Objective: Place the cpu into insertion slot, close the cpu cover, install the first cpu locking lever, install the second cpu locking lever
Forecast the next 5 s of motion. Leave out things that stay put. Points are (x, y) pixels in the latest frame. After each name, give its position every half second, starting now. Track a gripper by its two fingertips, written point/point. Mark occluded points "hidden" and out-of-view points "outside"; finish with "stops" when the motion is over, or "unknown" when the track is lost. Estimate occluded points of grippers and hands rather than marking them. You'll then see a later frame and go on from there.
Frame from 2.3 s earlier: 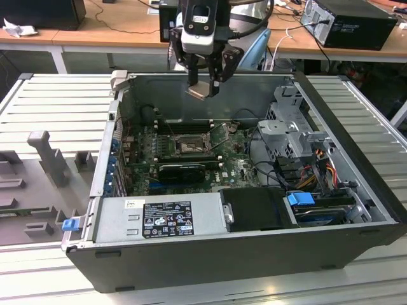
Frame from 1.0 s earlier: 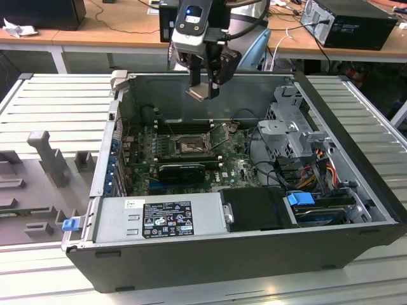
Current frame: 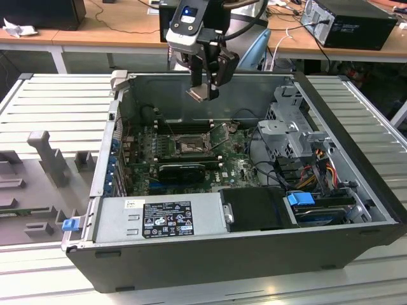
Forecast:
square silver CPU chip: (200, 92) (201, 93) (201, 94) (201, 95) (201, 96) (202, 97) (202, 98) (202, 99) (203, 100) (203, 102) (203, 104)
gripper: (211, 100)/(198, 89) (211, 101)/(198, 90) (211, 102)/(199, 90) (210, 103)/(199, 91) (210, 104)/(200, 92) (209, 106)/(201, 94) (208, 108)/(202, 95) (208, 108)/(203, 96) stops

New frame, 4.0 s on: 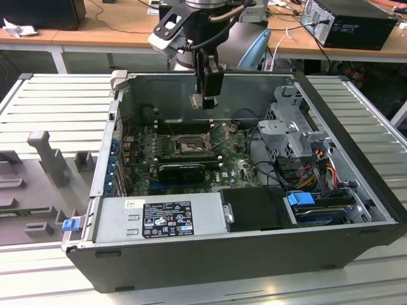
square silver CPU chip: (203, 100) (203, 102) (203, 104) (203, 106) (203, 108) (202, 110) (202, 112) (202, 113) (202, 114) stops
gripper: (208, 110)/(203, 97) (207, 111)/(203, 98) (207, 111)/(203, 98) (206, 115)/(203, 101) (206, 117)/(203, 104) (206, 119)/(203, 106) (206, 121)/(203, 107) (205, 122)/(203, 109) (205, 124)/(203, 110) stops

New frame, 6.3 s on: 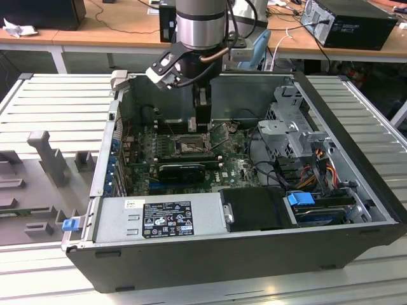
square silver CPU chip: (200, 125) (199, 127) (198, 130) (195, 134) (194, 136) (193, 139) (192, 141) stops
gripper: (202, 134)/(201, 120) (202, 136)/(200, 123) (199, 140)/(197, 127) (197, 142)/(195, 129) (195, 145)/(193, 132) (194, 147)/(192, 134) (194, 148)/(192, 136) (193, 151)/(192, 138) stops

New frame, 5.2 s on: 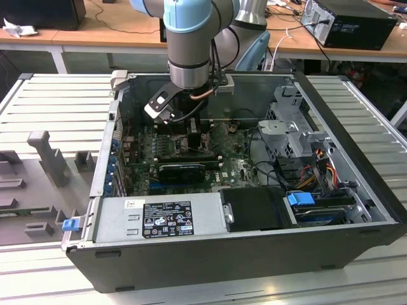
gripper: (193, 153)/(191, 140) (193, 153)/(191, 139) (193, 152)/(191, 138) (193, 149)/(192, 140) (193, 144)/(193, 144) (193, 143)/(193, 143) (193, 142)/(193, 142) (193, 138)/(193, 138) (194, 138)/(194, 138) (197, 138)/(197, 138) (200, 137)/(199, 137)

